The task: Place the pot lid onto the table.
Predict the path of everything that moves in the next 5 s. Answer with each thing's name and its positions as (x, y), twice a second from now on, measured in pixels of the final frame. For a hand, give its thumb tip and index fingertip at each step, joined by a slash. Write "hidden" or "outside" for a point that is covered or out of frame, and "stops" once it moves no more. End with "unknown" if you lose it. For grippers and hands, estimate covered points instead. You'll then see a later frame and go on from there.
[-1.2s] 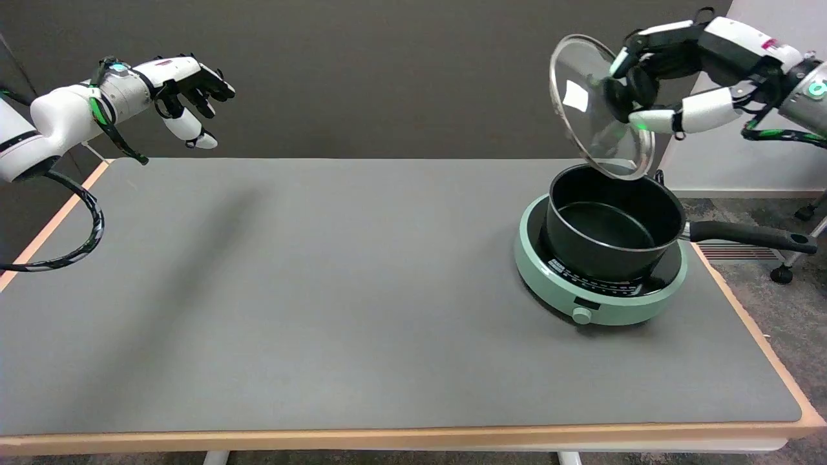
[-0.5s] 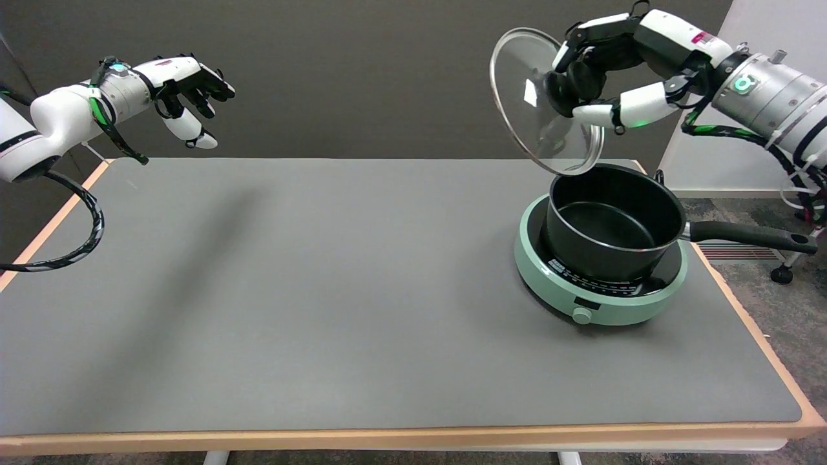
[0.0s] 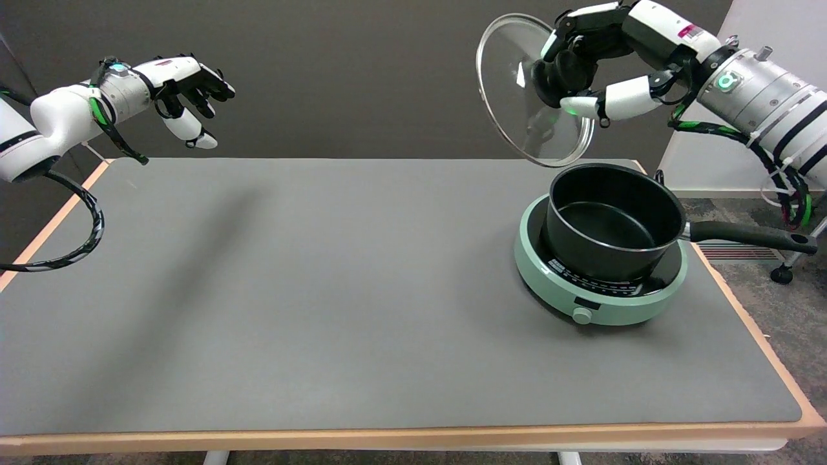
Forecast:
glass pot lid with black knob: (535, 90) (540, 85) (517, 82) (450, 114) (405, 177) (396, 239) (401, 292) (407, 328) (412, 342) (418, 354) (415, 360)
right robot hand: (563, 105)/(556, 84) (566, 99)/(558, 79) (541, 97)/(532, 75) (474, 124)/(461, 105) (430, 179)/(410, 163) (420, 235)/(396, 221) (423, 283)/(398, 272) (426, 317)/(401, 307) (429, 331)/(404, 318) (433, 343)/(408, 328) (436, 340)/(405, 329)

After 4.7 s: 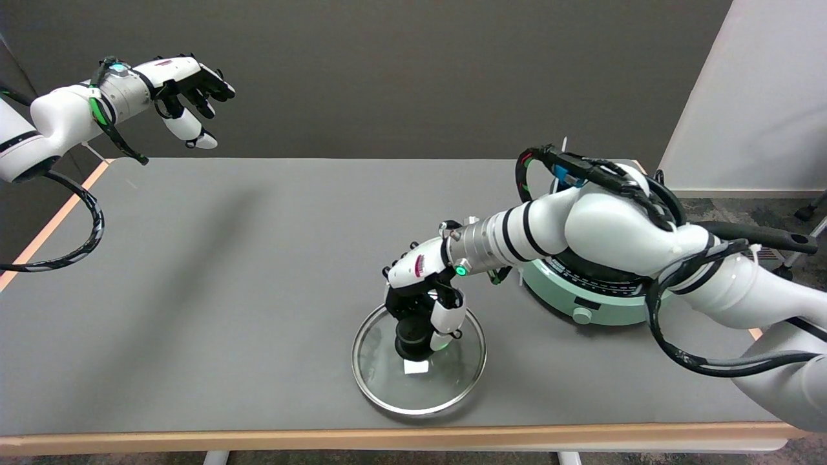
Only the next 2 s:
right robot hand: (434, 345)/(410, 331) (437, 337)/(402, 328) (441, 327)/(397, 301) (439, 295)/(392, 247) (432, 256)/(389, 204)

